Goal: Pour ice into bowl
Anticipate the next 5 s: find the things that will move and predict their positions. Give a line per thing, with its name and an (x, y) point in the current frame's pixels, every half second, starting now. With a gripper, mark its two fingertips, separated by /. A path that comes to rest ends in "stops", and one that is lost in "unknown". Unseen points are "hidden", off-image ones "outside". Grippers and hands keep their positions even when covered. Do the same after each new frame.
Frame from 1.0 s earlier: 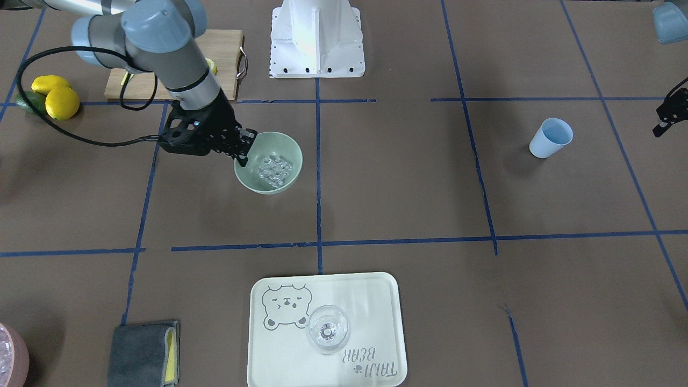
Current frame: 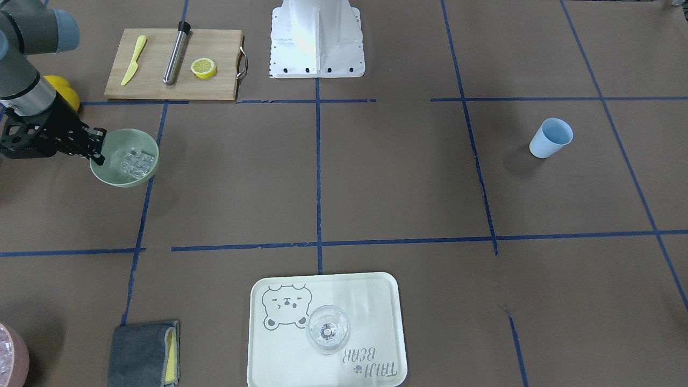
green bowl with ice: (124, 158) (108, 158) (101, 161) stops
robot's right gripper: (104, 163)/(102, 163) (76, 157)/(74, 158) (77, 164)/(75, 164) (81, 169)/(71, 170) (55, 164)/(22, 166) outside outside outside outside stops

